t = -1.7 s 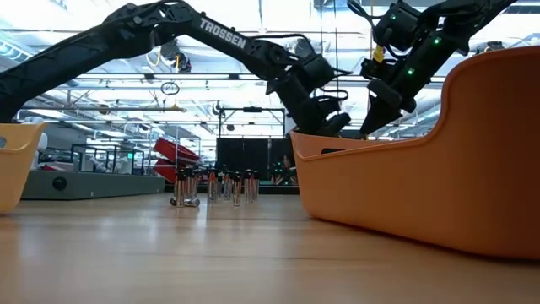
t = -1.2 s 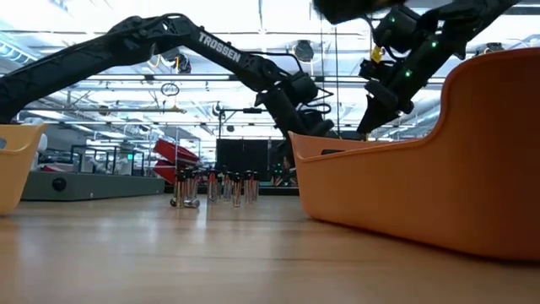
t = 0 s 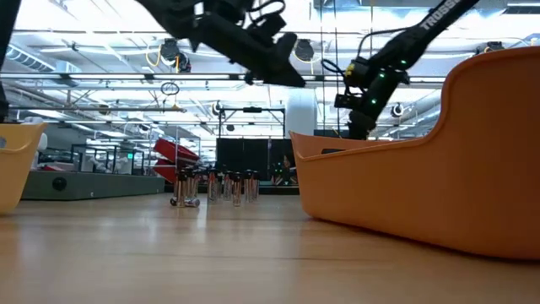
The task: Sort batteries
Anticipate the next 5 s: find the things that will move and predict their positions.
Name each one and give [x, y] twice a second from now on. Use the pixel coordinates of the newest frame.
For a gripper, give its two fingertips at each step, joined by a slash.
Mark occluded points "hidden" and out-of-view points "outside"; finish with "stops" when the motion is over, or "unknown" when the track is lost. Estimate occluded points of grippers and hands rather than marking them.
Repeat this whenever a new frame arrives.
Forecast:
orange plastic basket: [443, 165] [435, 163] [426, 160] [405, 158] stops
robot's left gripper: [302, 83]/[302, 83] [280, 101]/[281, 101] [247, 84]/[248, 84] [234, 86]/[235, 85] stops
robot's right gripper: [342, 149]/[342, 148] [344, 166]/[344, 165] [326, 179]/[326, 177] [320, 180]/[319, 179] [323, 182]/[321, 181] [309, 177]/[306, 176] [329, 177]/[327, 176] [331, 186]/[327, 182] [331, 194]/[326, 189] [323, 189]/[319, 187] [317, 189]/[312, 187]

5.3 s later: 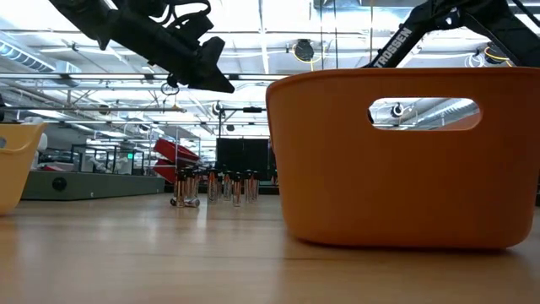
orange plastic basket: [405, 158] [405, 158] [405, 158] [405, 158] [405, 158] [430, 114] [433, 162] [433, 163] [433, 164] [429, 174] [426, 176]
robot's right gripper: [318, 199]/[313, 197] [323, 203]/[323, 203] [321, 161]/[320, 161] [363, 134]/[361, 135] [383, 114]/[380, 115] [378, 139]/[369, 145] [371, 110]/[361, 117] [386, 117]/[378, 122] [388, 153]/[382, 155] [366, 146]/[358, 149] [404, 132]/[396, 134]

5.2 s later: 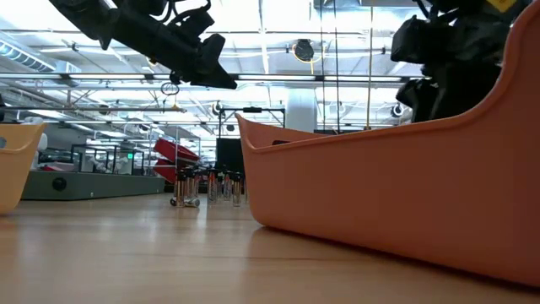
orange plastic basket: [426, 176] [426, 176] [426, 176] [426, 176] [426, 176] [426, 176] [426, 176] [421, 179] [418, 182] stops
robot's left gripper: [236, 85]/[236, 85] [237, 81]/[238, 81] [244, 84]/[244, 84] [244, 82]/[245, 82] [250, 80]/[250, 79] [251, 77]/[252, 77] [264, 58]/[264, 57] [264, 42]/[264, 41] [262, 38]/[262, 37] [255, 57]/[257, 53] [263, 74]/[267, 70]
robot's right gripper: [429, 135]/[414, 140] [444, 146]/[438, 148] [446, 166]/[440, 164] [450, 194]/[446, 191] [450, 179]/[449, 179] [460, 65]/[458, 67] [465, 66]/[459, 71] [443, 106]/[429, 118] [418, 84]/[405, 93] [412, 133]/[408, 138] [411, 153]/[407, 151]

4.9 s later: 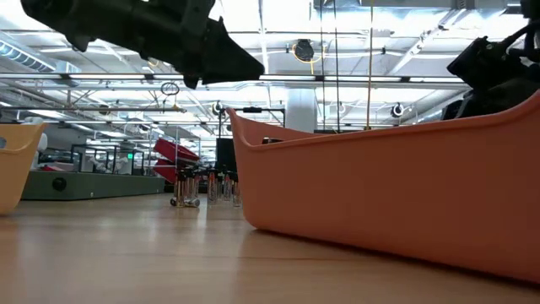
robot's left gripper: [260, 73]/[265, 68] [264, 76]/[269, 72] [264, 76]/[268, 72] [264, 77]/[267, 73] [263, 79]/[267, 75] [265, 78]/[269, 74] [269, 68]/[274, 64] [268, 72]/[273, 68] [267, 77]/[271, 73] [267, 77]/[272, 72] [238, 60]/[242, 53]
robot's right gripper: [413, 147]/[408, 147] [403, 150]/[400, 151] [399, 149]/[393, 149] [413, 167]/[405, 170] [416, 185]/[409, 187] [463, 176]/[438, 175] [474, 192]/[435, 185] [496, 219]/[454, 214] [470, 212]/[466, 211] [413, 21]/[409, 24] [414, 64]/[389, 79]

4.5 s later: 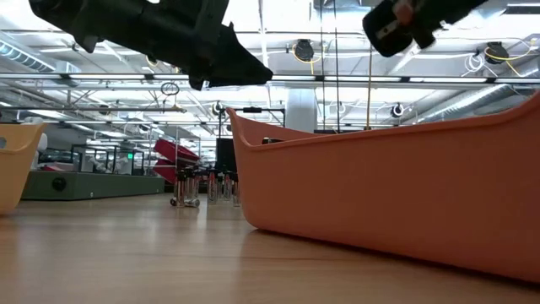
robot's left gripper: [267, 77]/[272, 72] [238, 60]/[242, 53] [229, 79]/[233, 74] [228, 81]/[231, 76] [225, 85]/[228, 82] [225, 85]/[228, 82] [225, 85]/[228, 81] [227, 87]/[230, 82] [223, 93]/[227, 88] [223, 122]/[227, 119] [199, 146]/[204, 144]
robot's right gripper: [413, 21]/[409, 24] [414, 64]/[389, 79] [390, 121]/[383, 123] [398, 162]/[392, 162] [409, 198]/[401, 195] [404, 203]/[398, 201] [376, 166]/[375, 166] [393, 61]/[384, 69] [374, 60]/[358, 71] [381, 89]/[376, 95] [387, 103]/[381, 107]

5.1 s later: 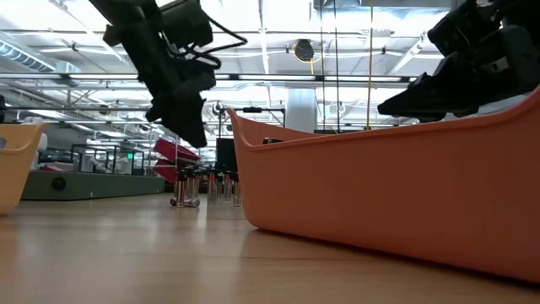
copper and black battery: [193, 186] [193, 186] [193, 186] [193, 185] hidden [97, 65] hidden hidden hidden hidden hidden
robot's left gripper: [199, 148]/[204, 147] [192, 165]/[202, 168] [197, 176]/[207, 177] [194, 194]/[201, 195] [203, 164]/[205, 164] [137, 77]/[136, 69] outside outside [185, 96]/[189, 94] [243, 114]/[247, 110] [262, 150]/[265, 147]
robot's right gripper: [387, 103]/[381, 107] [388, 108]/[382, 112] [391, 115]/[385, 118] [392, 115]/[385, 119] [393, 119]/[386, 122] [393, 120]/[386, 123] [391, 115]/[385, 119] [390, 113]/[385, 118] [391, 114]/[385, 118] [394, 124]/[387, 126] [394, 125]/[388, 127]

